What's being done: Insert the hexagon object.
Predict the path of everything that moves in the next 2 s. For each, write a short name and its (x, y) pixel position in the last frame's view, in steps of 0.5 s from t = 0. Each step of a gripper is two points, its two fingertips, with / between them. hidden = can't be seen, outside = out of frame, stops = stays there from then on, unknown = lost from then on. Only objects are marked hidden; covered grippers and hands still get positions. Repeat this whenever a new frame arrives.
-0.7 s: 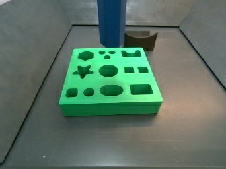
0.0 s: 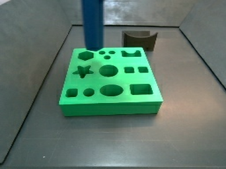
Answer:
blue hexagonal peg: (93, 18) (87, 21) (82, 29) (85, 35) (86, 41)
gripper: outside (91, 5)/(77, 4) (86, 16)/(74, 14) (90, 24)/(78, 21) (92, 33)/(81, 30)

